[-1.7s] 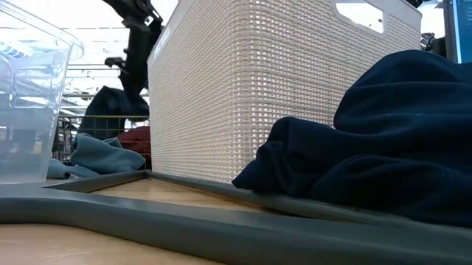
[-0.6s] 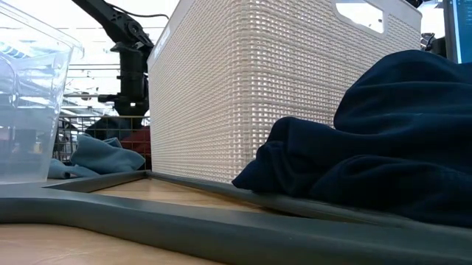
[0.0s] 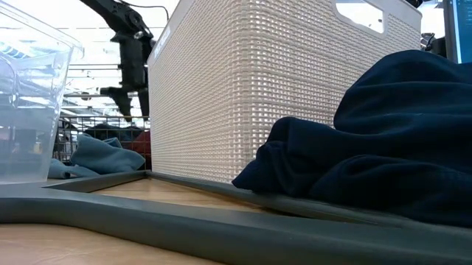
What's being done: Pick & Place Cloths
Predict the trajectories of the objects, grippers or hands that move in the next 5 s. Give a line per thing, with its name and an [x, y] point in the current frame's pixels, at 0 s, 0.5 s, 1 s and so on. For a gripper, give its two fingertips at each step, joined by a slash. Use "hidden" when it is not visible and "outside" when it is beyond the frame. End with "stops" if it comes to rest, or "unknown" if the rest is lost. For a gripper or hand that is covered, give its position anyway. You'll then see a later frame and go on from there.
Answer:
robot's left gripper: [128, 120]/[144, 118] [150, 81]/[162, 76] [194, 49]/[197, 44] [215, 3]/[215, 3] [214, 12]/[214, 12] [201, 24]/[201, 23] [185, 14]/[185, 14] [181, 7]/[181, 6] outside outside outside
robot's right gripper: [364, 1]/[364, 1] [364, 1]/[364, 1] [364, 1]/[364, 1] [352, 49]/[352, 50] [352, 84]/[352, 85] [379, 95]/[377, 97] [417, 89]/[413, 93] outside outside outside outside

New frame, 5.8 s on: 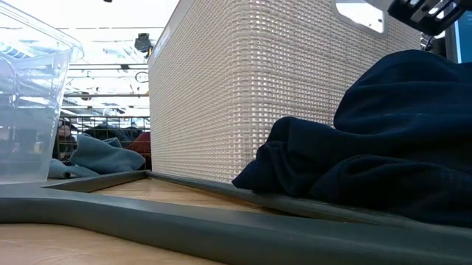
robot's right gripper: outside/[446, 35] outside/[452, 33] outside/[459, 36] outside outside outside outside/[471, 102] outside outside outside outside

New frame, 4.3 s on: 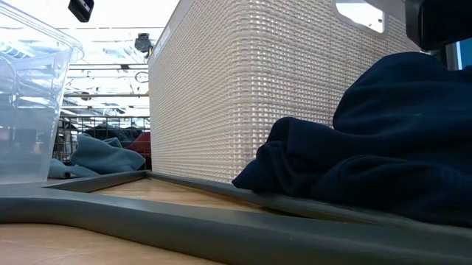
navy blue garment: [380, 147] [380, 147] [380, 147] [380, 147] [380, 147] [380, 147] [380, 150] [382, 148] [384, 145] [365, 77] hidden
robot's right gripper: outside outside [431, 9]/[420, 40] [438, 65]/[426, 81] [428, 79]/[415, 91] [435, 73]/[419, 88] [436, 106]/[421, 117] [446, 135]/[438, 139] [455, 109]/[455, 110] outside outside

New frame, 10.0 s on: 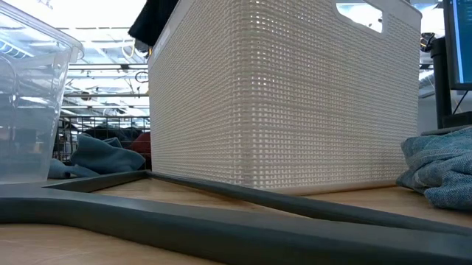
navy blue garment: [159, 16] [141, 35] [135, 63] [132, 93] [129, 123] [127, 133] stops
robot's left gripper: outside outside [150, 38]/[151, 39] [150, 74]/[150, 75] [146, 104]/[146, 105] [140, 127]/[140, 127] [142, 129]/[144, 129] [143, 122]/[149, 120] [158, 70]/[165, 61] [159, 14]/[163, 1] outside
robot's right gripper: outside outside outside outside outside outside outside outside outside [304, 28]/[304, 28] [339, 50]/[339, 50]

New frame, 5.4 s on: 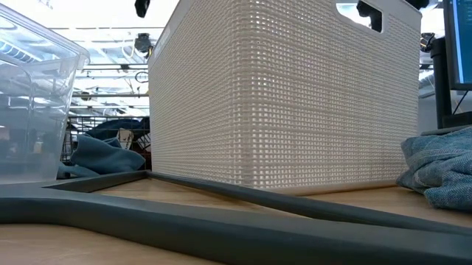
robot's right gripper: [355, 61]/[355, 61] [356, 95]/[355, 96] [348, 114]/[344, 113] [345, 134]/[342, 131] [348, 141]/[345, 139] [348, 138]/[348, 138] [347, 117]/[347, 117] [334, 73]/[334, 73] [317, 13]/[317, 13] outside outside

